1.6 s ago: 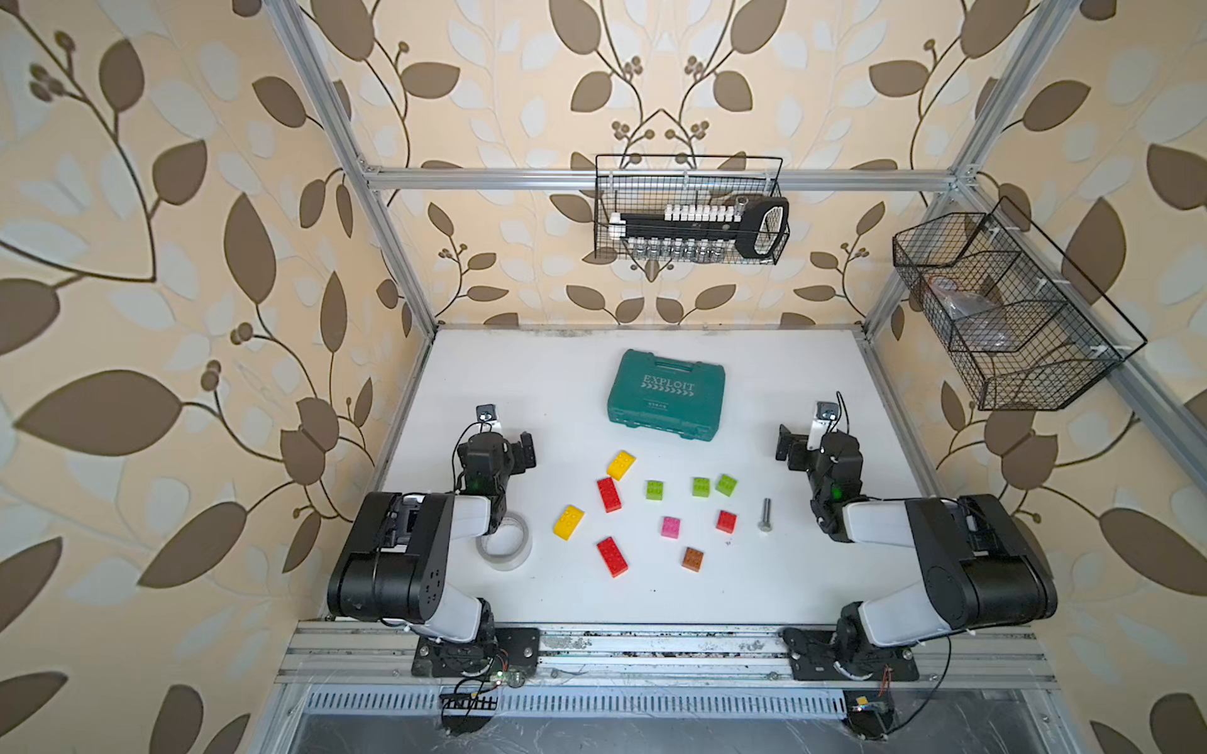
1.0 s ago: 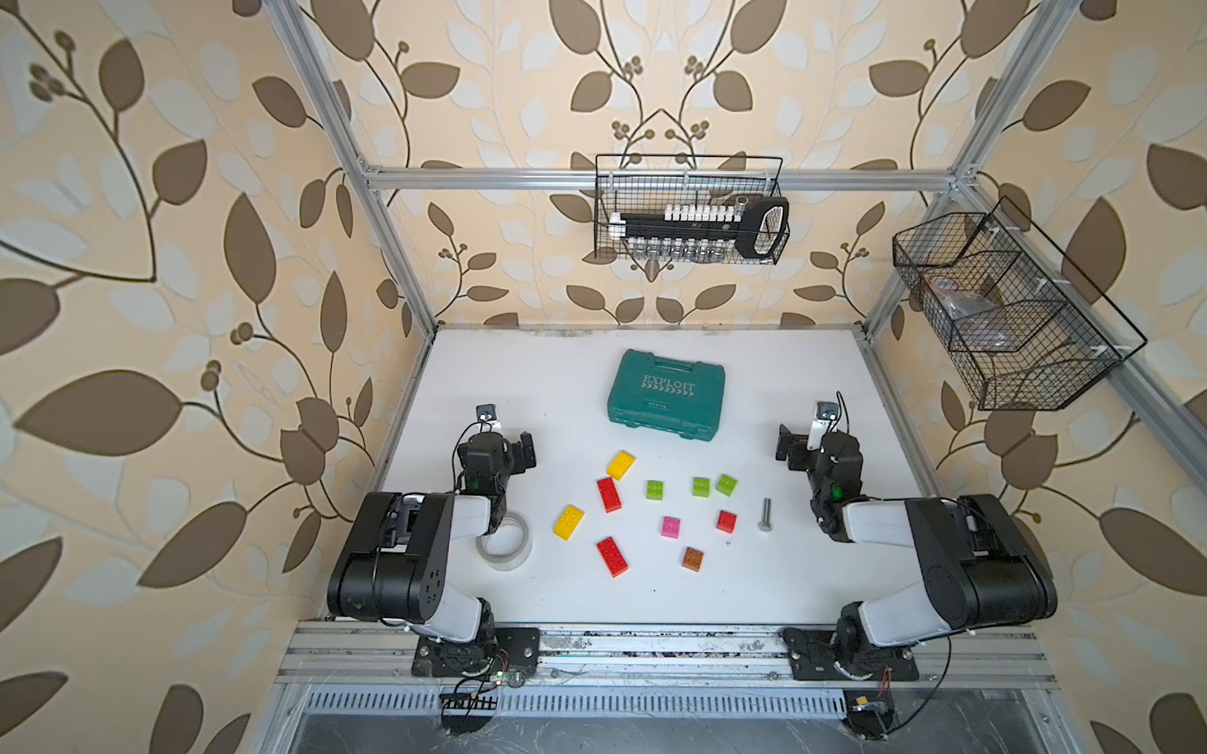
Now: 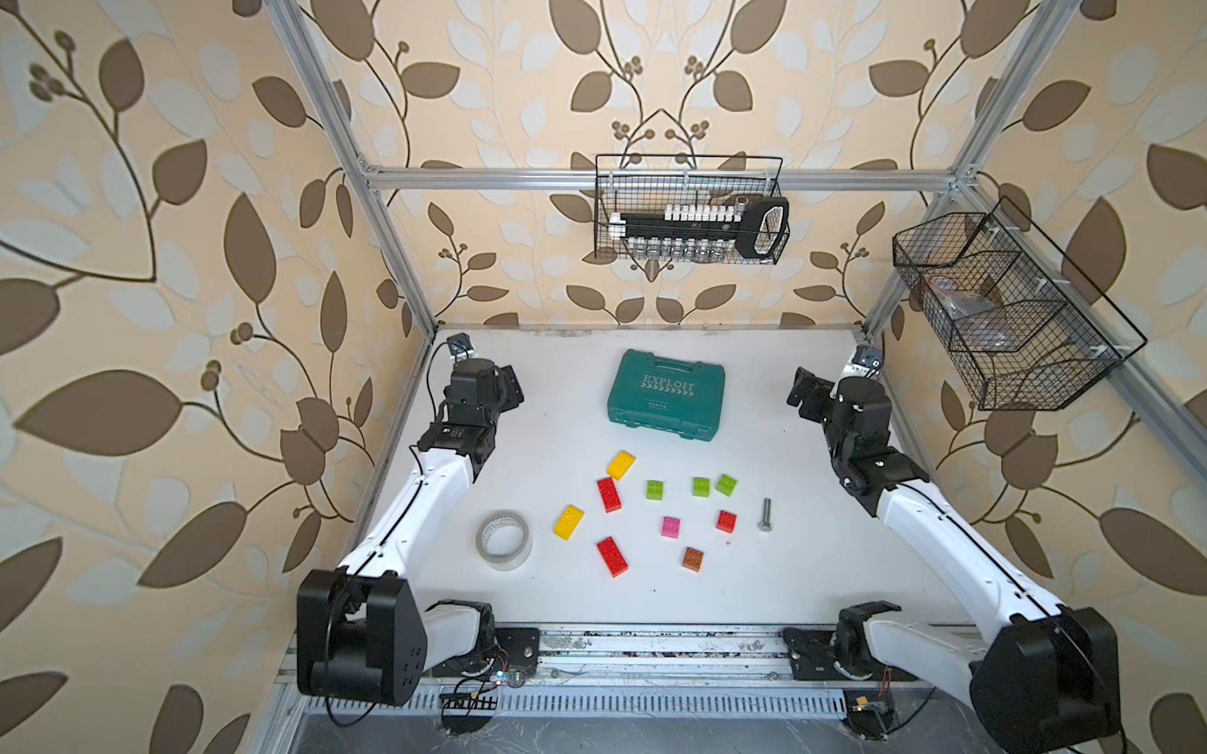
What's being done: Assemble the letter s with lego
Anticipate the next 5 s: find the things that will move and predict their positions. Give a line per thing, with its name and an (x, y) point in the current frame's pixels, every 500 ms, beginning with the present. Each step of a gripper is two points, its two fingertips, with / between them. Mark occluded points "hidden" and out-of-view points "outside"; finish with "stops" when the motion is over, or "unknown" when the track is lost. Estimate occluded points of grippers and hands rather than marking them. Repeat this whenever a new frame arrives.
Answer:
robot's left gripper: (472, 386)/(508, 373) (558, 477)/(586, 472) (592, 515)/(626, 508) (596, 503)/(628, 496) (602, 500)/(631, 495) (597, 496)/(626, 491) (602, 498)/(623, 494) (608, 492)/(623, 491) (638, 502)/(649, 513) (632, 511)/(636, 525) (637, 510)/(639, 524)
robot's right gripper: (803, 372)/(851, 387) (773, 426)/(820, 441) (772, 452)/(820, 464) (770, 458)/(818, 467) (767, 462)/(814, 471) (766, 463)/(812, 471) (767, 464)/(809, 471) (770, 462)/(807, 468) (775, 463)/(804, 461) stops

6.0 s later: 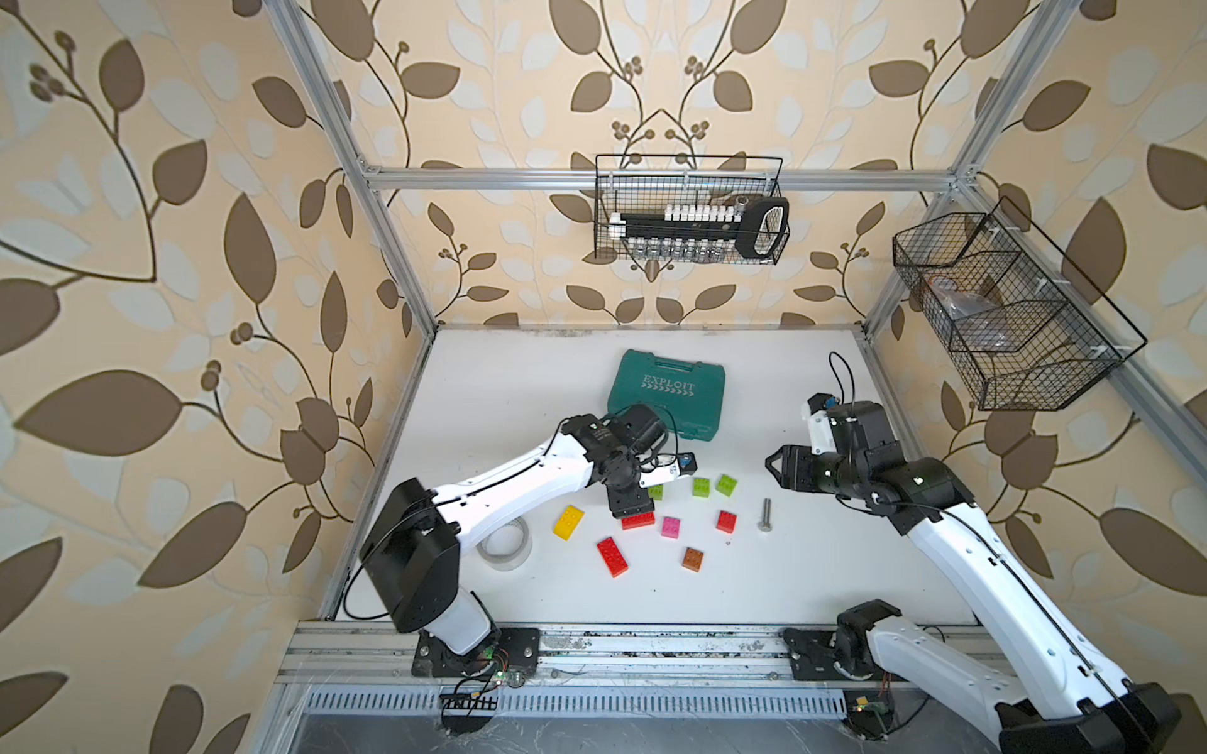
small red lego brick: (726, 520) (726, 520) (726, 520) (726, 520) (726, 520) (726, 520) (728, 523) (683, 500) (655, 507) (645, 511) (643, 511)
robot's left gripper: (635, 473)/(642, 509) (574, 452)/(595, 462) (565, 473)/(586, 477) (562, 471)/(583, 475) (561, 471)/(582, 474) (561, 471)/(583, 475) (557, 470)/(579, 472) (545, 464)/(573, 465) (518, 452)/(548, 449) stops
robot's right gripper: (769, 463)/(799, 466) (720, 501)/(748, 509) (717, 510)/(741, 519) (718, 514)/(738, 522) (717, 514)/(736, 522) (718, 516)/(735, 522) (723, 519)/(735, 523) (683, 494)/(696, 494) (648, 509)/(659, 506) (641, 513)/(652, 509) (637, 509)/(648, 506)

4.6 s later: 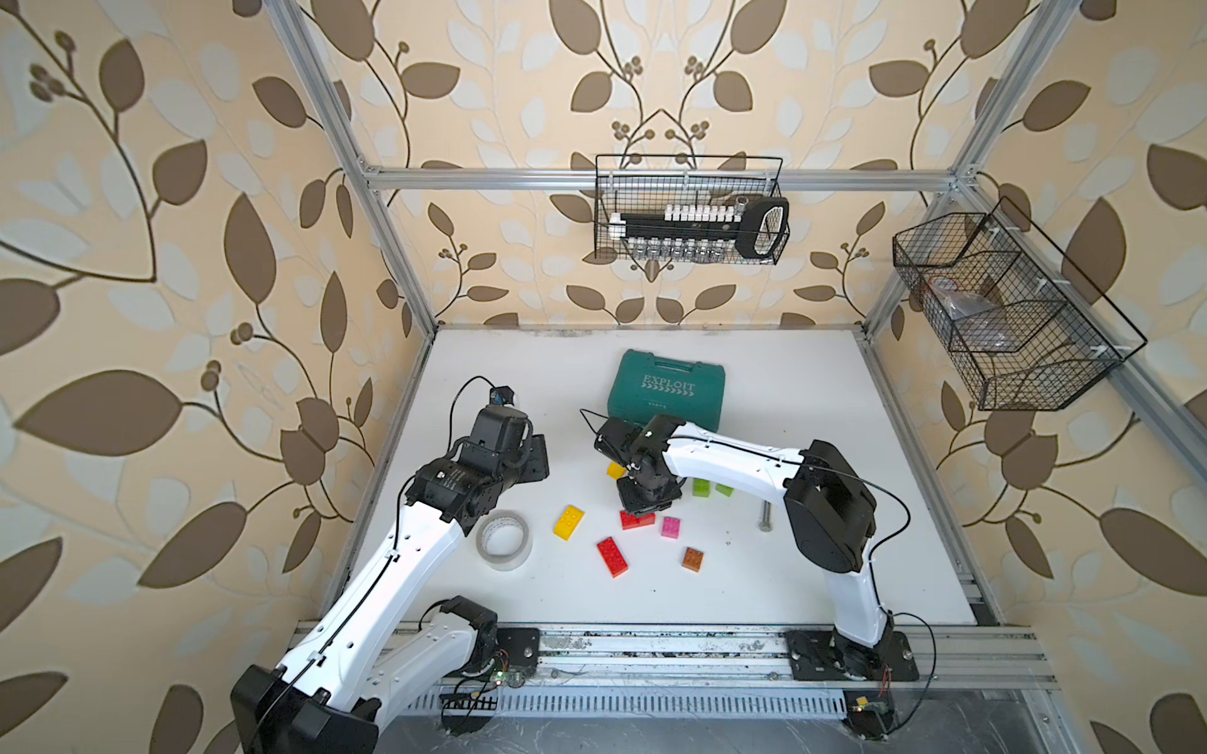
robot's left gripper: (511, 452)/(544, 448) (511, 454)/(543, 449) (509, 454)/(542, 449) (509, 453)/(542, 449) (508, 453)/(541, 449) (508, 453)/(541, 449) (507, 453)/(541, 448) (505, 452)/(540, 447) (503, 452)/(539, 447) (502, 452)/(538, 447) (587, 472)/(610, 475)
robot's right gripper: (639, 512)/(650, 508) (638, 509)/(649, 506) (642, 510)/(653, 507) (641, 511)/(652, 509) (638, 515)/(649, 512) (638, 518)/(649, 515) (652, 508)/(663, 508) (654, 506)/(665, 506) (649, 510)/(669, 509) (648, 508)/(679, 505) (735, 452)/(768, 457)

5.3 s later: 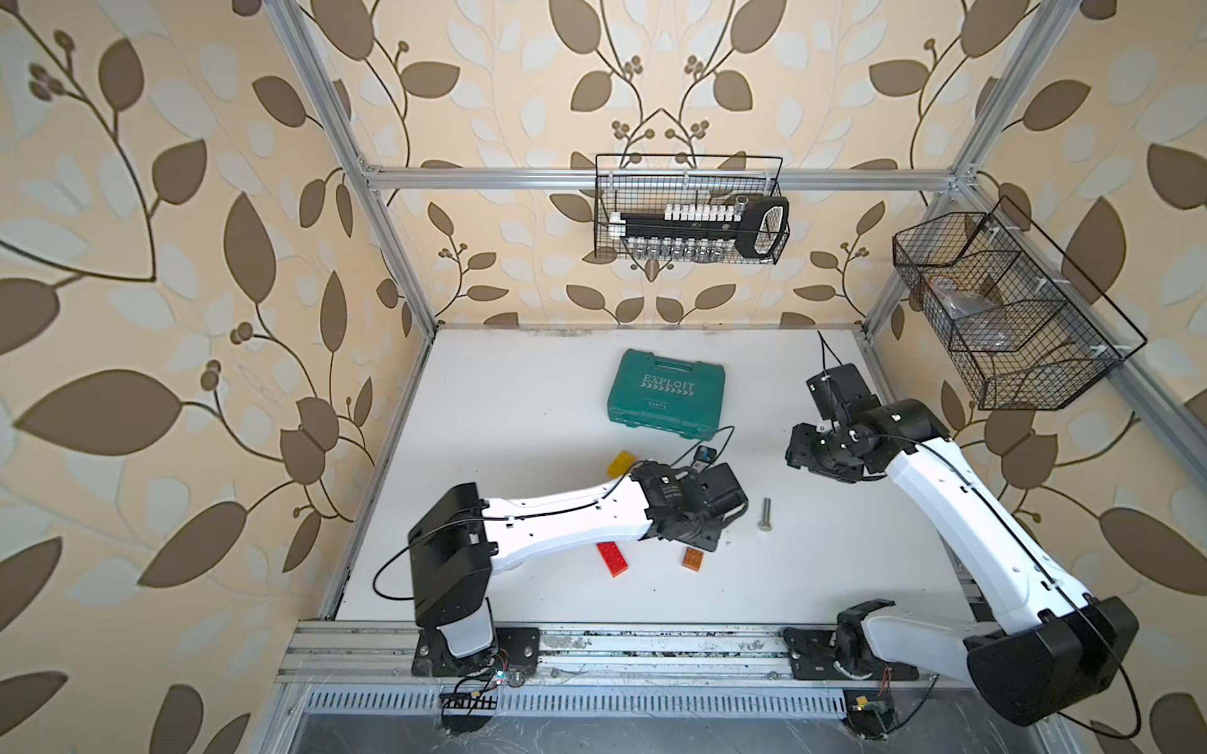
orange-brown lego brick: (692, 558) (692, 558) hidden hidden hidden (654, 565) stops
robot's left gripper: (682, 518)/(710, 527) (683, 551)/(715, 558) (685, 559)/(706, 562) (662, 560)/(680, 561) (640, 563)/(668, 564) (624, 505)/(663, 501) (548, 480)/(581, 470) stops
robot's right gripper: (788, 457)/(821, 466) (798, 468)/(830, 478) (797, 470)/(829, 480) (794, 471)/(824, 480) (789, 471)/(818, 479) (721, 495)/(741, 483) (670, 540)/(679, 520) (663, 542)/(670, 522) (667, 537)/(675, 515) stops

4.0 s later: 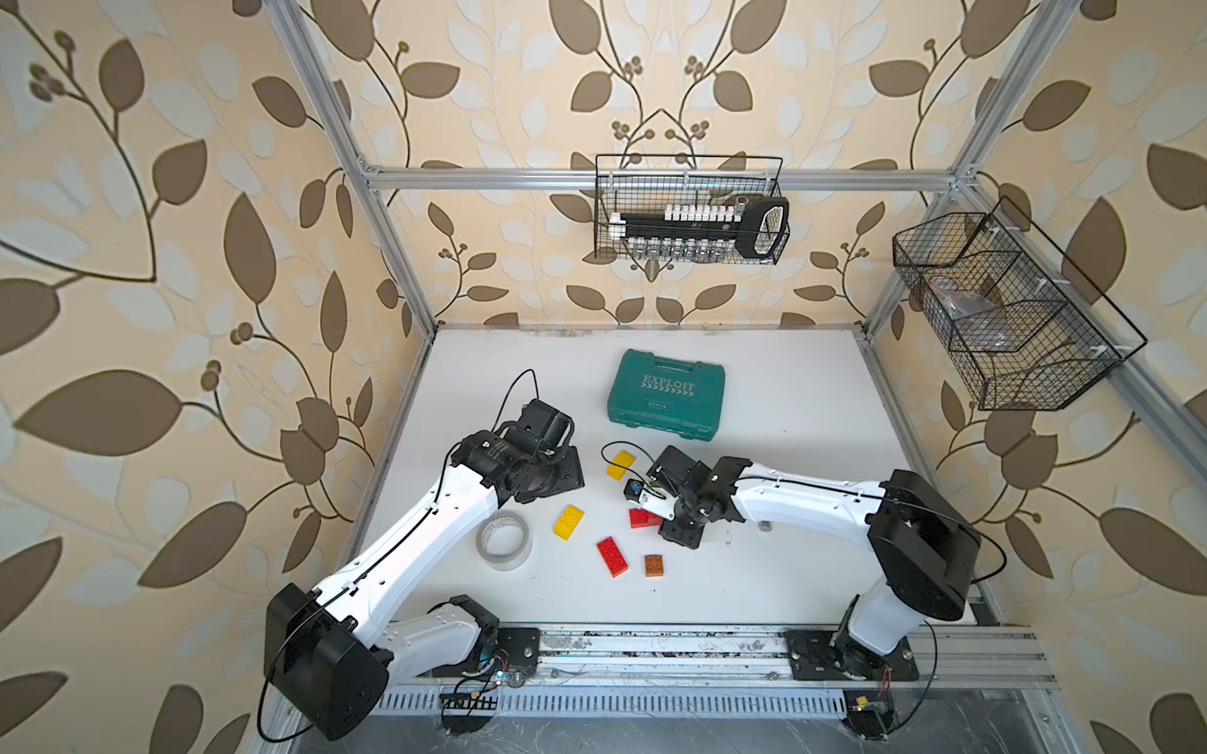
robot's right gripper: (667, 537)/(675, 515) (668, 537)/(674, 520) (669, 533)/(673, 523) (664, 551)/(665, 538) (649, 571)/(647, 558) stops

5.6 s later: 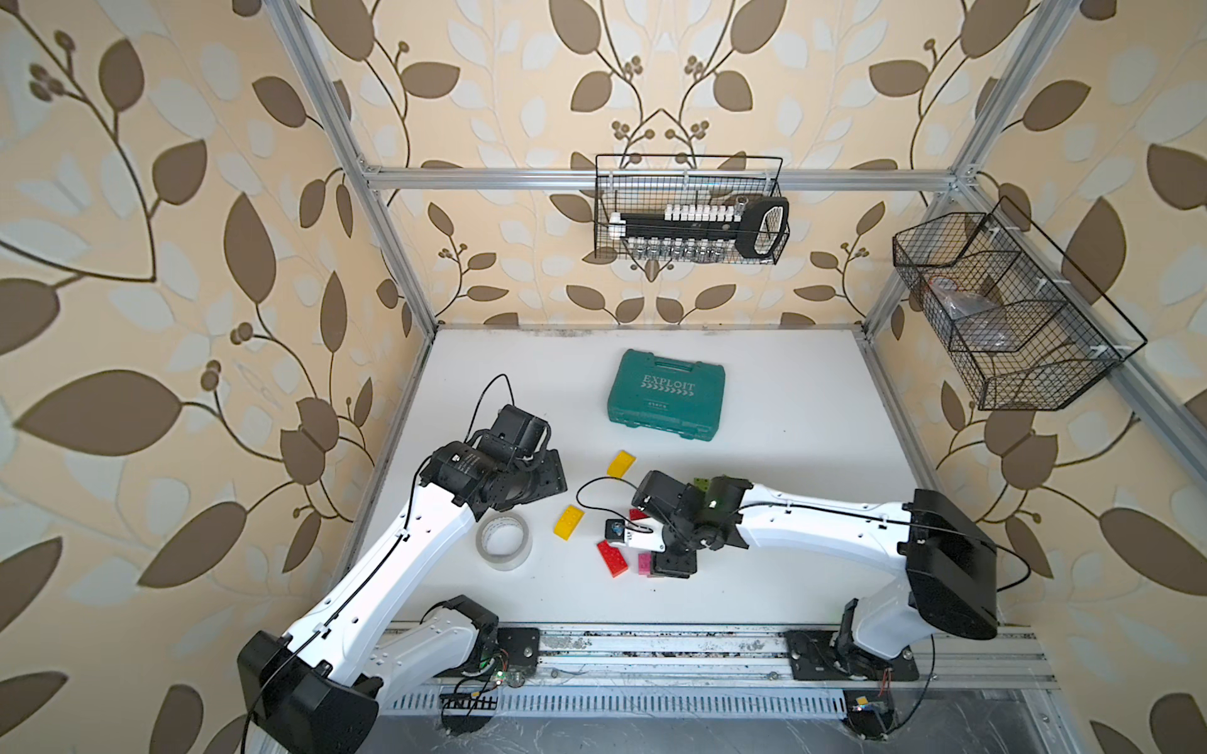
pink lego brick: (647, 562) (647, 562) (647, 563) (647, 564) (647, 564) (643, 541) (635, 488) (641, 495) (641, 503) stops
robot's left gripper: (525, 488)/(562, 476) (529, 487)/(564, 475) (529, 485)/(565, 473) (529, 484)/(564, 473) (529, 484)/(564, 473) (530, 484)/(565, 472) (553, 484)/(587, 475) stops
robot's right gripper: (655, 570)/(656, 534) (667, 578)/(667, 544) (658, 582)/(658, 550) (655, 581)/(654, 557) (654, 579)/(653, 559) (648, 558)/(648, 542) (642, 498)/(642, 484) (649, 507)/(646, 493) stops

